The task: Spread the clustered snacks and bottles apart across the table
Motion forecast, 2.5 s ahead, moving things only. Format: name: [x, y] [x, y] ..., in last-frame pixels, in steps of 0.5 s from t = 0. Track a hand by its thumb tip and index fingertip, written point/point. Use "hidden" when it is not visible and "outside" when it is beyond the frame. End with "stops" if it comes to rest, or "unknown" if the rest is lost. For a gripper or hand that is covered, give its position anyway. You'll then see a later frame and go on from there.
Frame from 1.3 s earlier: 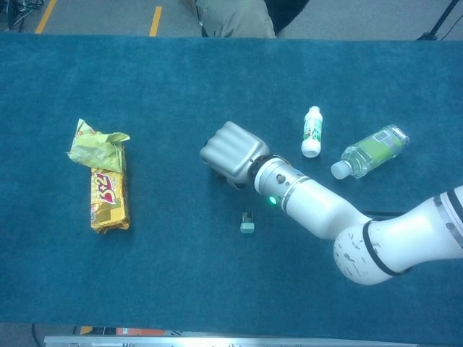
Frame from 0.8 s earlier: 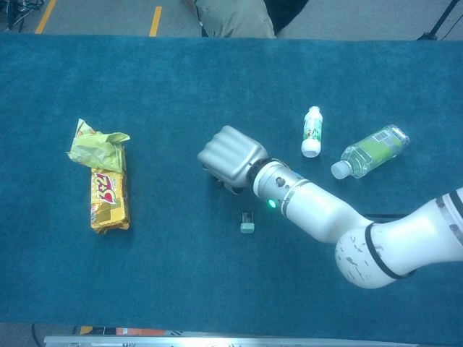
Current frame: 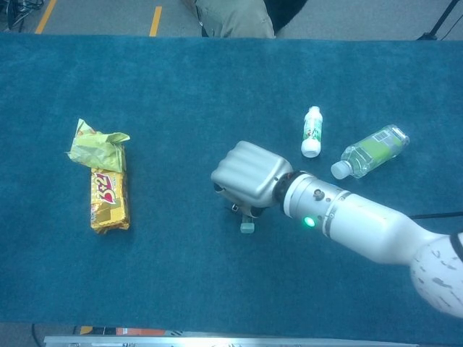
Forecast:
right robot hand: [240, 207]/[221, 192] [251, 194]/[215, 163] [314, 133]/[282, 93] [416, 104]/[391, 52] outside outside
human hand on the left: outside outside [176, 32]/[173, 36] [169, 33]/[165, 38] [154, 26]/[148, 31] [180, 30]/[177, 33]

